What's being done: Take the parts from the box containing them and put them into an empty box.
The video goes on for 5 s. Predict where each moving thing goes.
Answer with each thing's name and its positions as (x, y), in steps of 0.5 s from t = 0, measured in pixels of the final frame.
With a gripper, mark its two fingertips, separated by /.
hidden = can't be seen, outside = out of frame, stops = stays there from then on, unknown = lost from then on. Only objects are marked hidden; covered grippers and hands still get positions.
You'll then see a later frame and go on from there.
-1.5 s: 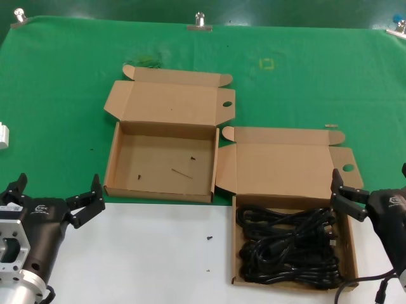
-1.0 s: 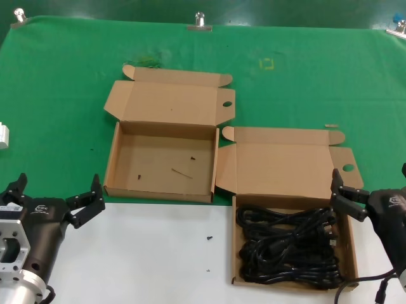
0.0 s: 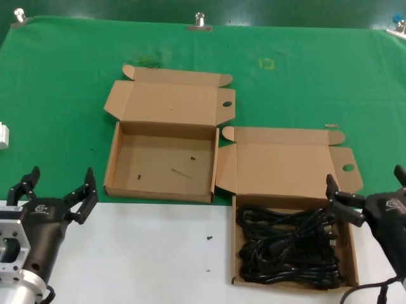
bundled black power cord: (292, 239) (292, 239) (292, 239) (292, 239) (292, 239) (292, 239) (292, 239) (292, 239) (292, 239) (292, 230) (297, 190)
robot's left gripper: (42, 170)/(92, 172) (56, 166)/(81, 167) (64, 166)/(74, 166) stops
robot's right gripper: (328, 179)/(394, 169) (320, 202)/(371, 160) (350, 233)/(364, 168) (358, 244)/(343, 174) (350, 282)/(321, 215) (329, 279)/(302, 217) (324, 271)/(301, 211) (321, 263)/(303, 213) (313, 253)/(301, 218) (303, 235)/(300, 222) (310, 197)/(309, 188)

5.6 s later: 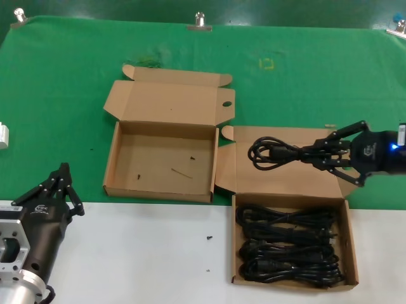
bundled black power cord: (294, 153) (255, 153) (217, 152) (187, 151) (183, 148) (178, 144) (177, 124) (166, 135) (164, 150) (161, 157) (165, 154)
robot's right gripper: (307, 161)/(308, 153) (272, 152)/(274, 143) (230, 159)/(232, 151) (196, 163)/(198, 155) (190, 169)/(192, 161) (191, 165)/(194, 158) (190, 132)/(194, 125) (178, 146)/(181, 139) (175, 161)/(178, 155) (173, 171)/(176, 164) (176, 166)/(179, 159)

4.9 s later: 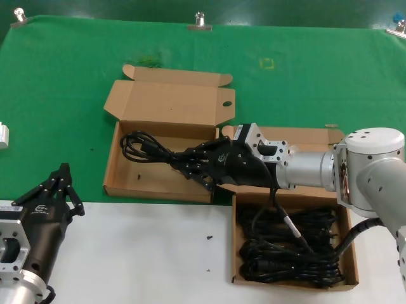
bundled black power cord: (164, 154) (168, 157) (171, 168) (171, 173) stops
cardboard box full of black cords: (290, 208) (290, 208) (290, 208) (290, 208) (290, 208) (290, 208) (290, 208) (290, 208) (299, 213) (310, 219) (310, 219)
robot's left gripper: (67, 165)/(71, 166) (67, 165)/(71, 166) (67, 165)/(71, 166) (67, 165)/(71, 166) (66, 165)/(72, 166) (58, 166)/(79, 167) (47, 168)/(88, 170) (35, 172)/(97, 174) (31, 174)/(99, 176) stops
robot's right gripper: (175, 166)/(178, 159) (179, 167)/(182, 160) (178, 166)/(182, 157) (177, 172)/(186, 152) (176, 180)/(193, 144) (178, 186)/(200, 139) (193, 183)/(222, 139) (218, 179)/(256, 143) (249, 177)/(296, 150) (285, 176)/(340, 158) (323, 175)/(387, 166)

